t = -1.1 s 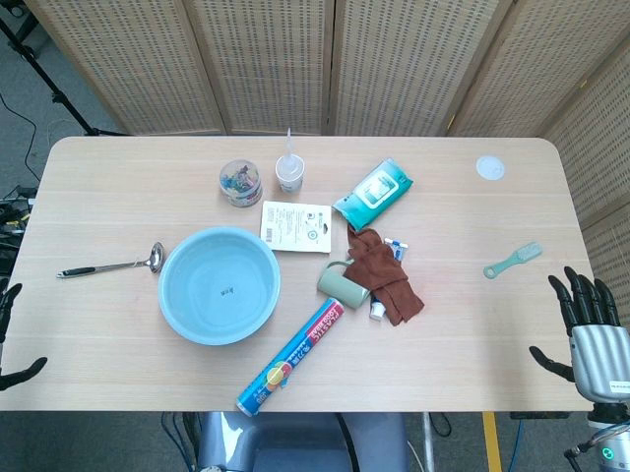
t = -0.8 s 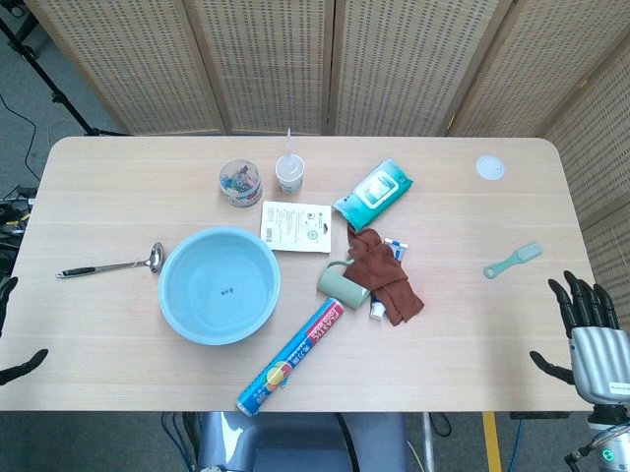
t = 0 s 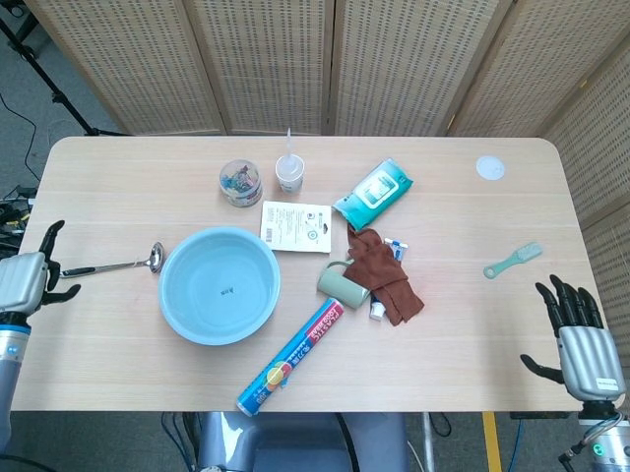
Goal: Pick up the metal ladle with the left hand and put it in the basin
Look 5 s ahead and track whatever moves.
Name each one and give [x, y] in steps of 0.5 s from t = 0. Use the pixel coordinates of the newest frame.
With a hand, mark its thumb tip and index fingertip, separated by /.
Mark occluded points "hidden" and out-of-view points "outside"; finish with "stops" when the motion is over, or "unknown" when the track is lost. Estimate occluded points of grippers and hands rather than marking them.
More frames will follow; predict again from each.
metal ladle with black handle: [114, 265] [114, 265] [114, 265] [114, 265] [114, 265] [115, 266] [105, 258] [93, 243] [115, 239] [186, 246] [217, 255]
left robot hand: [80, 286]/[63, 222] [68, 267]/[68, 241] [74, 275]/[73, 255] [82, 276]/[80, 256] [87, 280]/[85, 262] [94, 275]/[94, 262] [83, 262]/[84, 256] [66, 241]/[69, 235] [86, 230]/[89, 224] [163, 230]/[166, 225] [206, 242]/[210, 235]
right robot hand: [522, 356]/[537, 284] [517, 357]/[530, 285] [517, 357]/[529, 286] [518, 357]/[530, 285] [517, 358]/[529, 286] [517, 358]/[529, 286] [517, 357]/[530, 285] [518, 356]/[533, 284] [519, 354]/[537, 281] [527, 351]/[547, 277] [531, 349]/[554, 274]

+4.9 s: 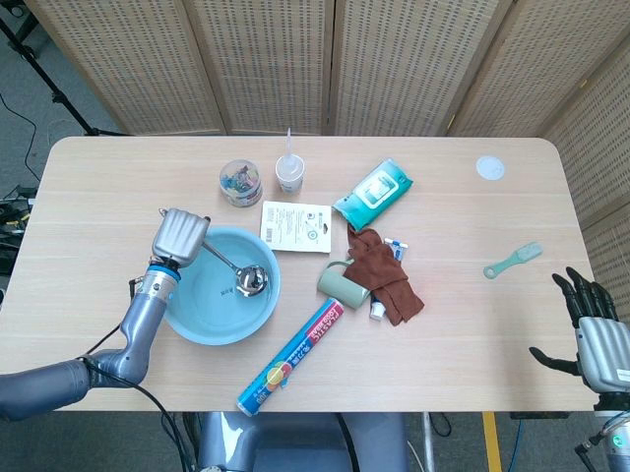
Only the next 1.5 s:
metal ladle with black handle: [216, 253] [223, 265] [220, 258] [216, 250]
left robot hand: [203, 239]/[208, 232] [217, 255]/[222, 246] [213, 250]/[219, 241] [201, 236]/[207, 227]

